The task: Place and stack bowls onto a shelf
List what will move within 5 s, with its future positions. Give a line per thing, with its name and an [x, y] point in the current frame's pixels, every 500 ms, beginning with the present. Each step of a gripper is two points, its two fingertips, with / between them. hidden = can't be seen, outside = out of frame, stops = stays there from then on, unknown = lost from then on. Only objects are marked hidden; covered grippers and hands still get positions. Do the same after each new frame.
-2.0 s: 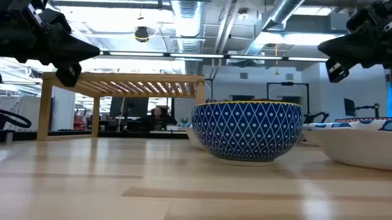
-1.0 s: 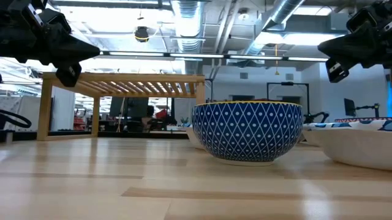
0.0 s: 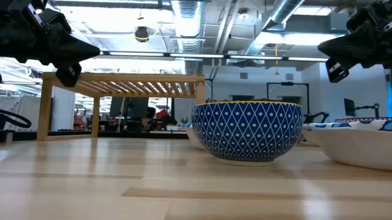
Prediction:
robot's left gripper: [98, 52]/[98, 52] [98, 52]/[98, 52] [100, 9]/[99, 9] outside outside outside outside outside stops
robot's right gripper: [320, 49]/[318, 51] [320, 49]/[318, 51] [320, 49]/[318, 51] [320, 49]/[318, 51] outside [275, 3]/[276, 13] [286, 85]/[301, 91] [285, 115]/[302, 118] [286, 120]/[300, 122] [289, 125]/[298, 127] [287, 134]/[296, 135]

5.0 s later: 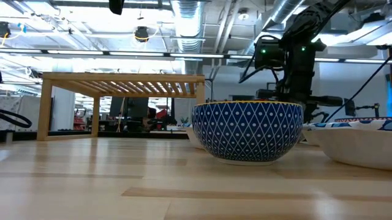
black-and-white patterned bowl: hidden hidden hidden [231, 36] [220, 41] [210, 46] [203, 48] [201, 46] [201, 34] [198, 30] [186, 18]
robot's left gripper: outside outside outside outside [175, 35]/[182, 28] [181, 37]/[188, 30] [179, 48]/[187, 41] [179, 50]/[180, 49] [180, 40]/[181, 40] [178, 39]/[178, 38] [174, 32]/[174, 32]
robot's right gripper: [287, 134]/[296, 135] [288, 124]/[290, 125] [267, 70]/[269, 71] [241, 43]/[242, 44] [228, 50]/[229, 51] [222, 55]/[223, 56] [219, 53]/[220, 54] [215, 49]/[220, 52] [212, 33]/[221, 40] [216, 18]/[226, 28] [221, 16]/[231, 26]

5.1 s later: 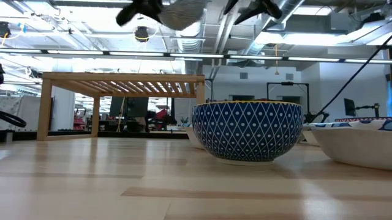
black-and-white patterned bowl: [182, 14] [123, 30] [108, 58] [107, 61] [109, 62] [109, 65] [110, 68] stops
robot's left gripper: [166, 24]/[166, 24] [108, 33]/[108, 33] [93, 58]/[93, 58] [93, 60]/[93, 60] [90, 61]/[90, 61] [92, 66]/[92, 66] [90, 65]/[93, 66] [91, 62]/[99, 61] [100, 19]/[108, 14] outside outside
robot's right gripper: [225, 14]/[235, 24] [232, 16]/[242, 26] [230, 18]/[241, 27] [230, 15]/[240, 25] [230, 15]/[240, 25] [231, 15]/[241, 25] [231, 15]/[241, 25] [231, 15]/[241, 25] [234, 13]/[243, 22] [251, 26]/[260, 33] [262, 29]/[271, 36]

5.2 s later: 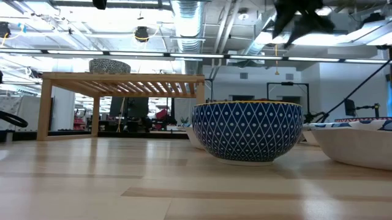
robot's right gripper: [272, 43]/[284, 51] [254, 96]/[267, 102] [245, 125]/[259, 129] [237, 130]/[250, 136] [241, 126]/[253, 131] [242, 125]/[254, 131] [243, 127]/[254, 132] [247, 128]/[252, 131] [245, 129]/[255, 133] [244, 134]/[251, 138] [246, 132]/[249, 134]

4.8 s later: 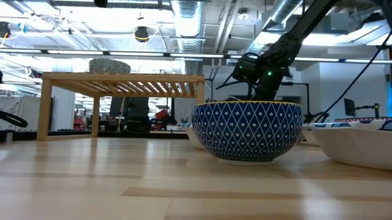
shallow white bowl with blue pattern: hidden hidden [238, 62] [202, 33] [173, 54] [164, 64] [162, 66] [163, 68] [164, 70] stops
robot's left gripper: outside outside outside outside outside outside outside outside outside outside [139, 5]/outside
robot's right gripper: [243, 137]/[250, 141] [246, 105]/[246, 105] [261, 69]/[261, 69] [222, 37]/[223, 38] [193, 61]/[194, 63] [186, 68]/[188, 70] [183, 63]/[188, 70] [199, 62]/[208, 72] [262, 61]/[270, 69] [258, 10]/[258, 29] outside/[249, 12]

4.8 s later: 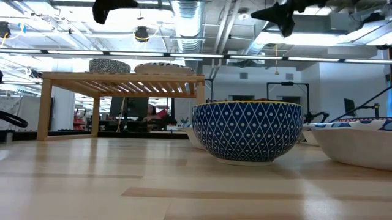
light teal patterned bowl: [282, 131] [282, 131] [282, 131] [282, 131] [282, 131] [275, 93] [250, 24] [227, 39] [203, 36] [203, 52] [195, 53]
robot's left gripper: [138, 4]/outside outside [139, 2]/outside [139, 4]/outside [139, 4]/outside [139, 3]/outside outside outside [160, 23]/[173, 5] [156, 35]/[169, 21] [155, 60]/[169, 48]
robot's right gripper: outside/[251, 15] [245, 10]/[249, 25] [278, 92]/[287, 94] [280, 119]/[289, 118] [285, 138]/[291, 135] [278, 107]/[278, 106] [259, 16]/[258, 17] [246, 43]/[244, 44] [234, 40]/[231, 40] [229, 58]/[227, 58] [215, 59]/[213, 59]

